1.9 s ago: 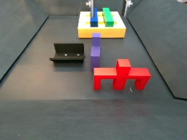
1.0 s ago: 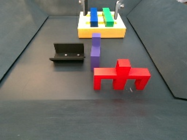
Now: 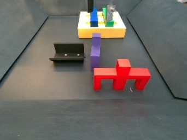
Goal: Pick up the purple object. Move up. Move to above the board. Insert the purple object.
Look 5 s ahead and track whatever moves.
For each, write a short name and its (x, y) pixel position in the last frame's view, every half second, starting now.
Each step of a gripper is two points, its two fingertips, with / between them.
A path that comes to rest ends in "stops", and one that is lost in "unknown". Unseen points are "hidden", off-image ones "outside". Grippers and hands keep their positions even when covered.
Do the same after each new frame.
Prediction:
purple three-legged block: (96, 52) (96, 52) (96, 52) (96, 52) (96, 51) (96, 51) (97, 51) (98, 52) (98, 50) (97, 37) hidden
gripper: (90, 11)/(107, 20) (91, 12)/(101, 21) (94, 20)/(96, 30) (94, 28)/(92, 39) (96, 33)/(95, 44) (96, 36)/(95, 41) (98, 36)/(97, 41) (97, 36)/(97, 42) (97, 34)/(97, 39) (99, 7)/(99, 11) outside

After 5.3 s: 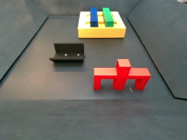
purple three-legged block: hidden hidden hidden hidden hidden hidden (103, 1) (103, 1) (102, 2) (99, 3) (100, 3)

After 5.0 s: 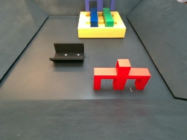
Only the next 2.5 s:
purple three-legged block: (100, 3) (100, 4) (100, 5) (100, 6) (100, 8) (100, 9)
gripper: outside outside outside outside (96, 0)/(103, 0) (95, 3)/(102, 3)

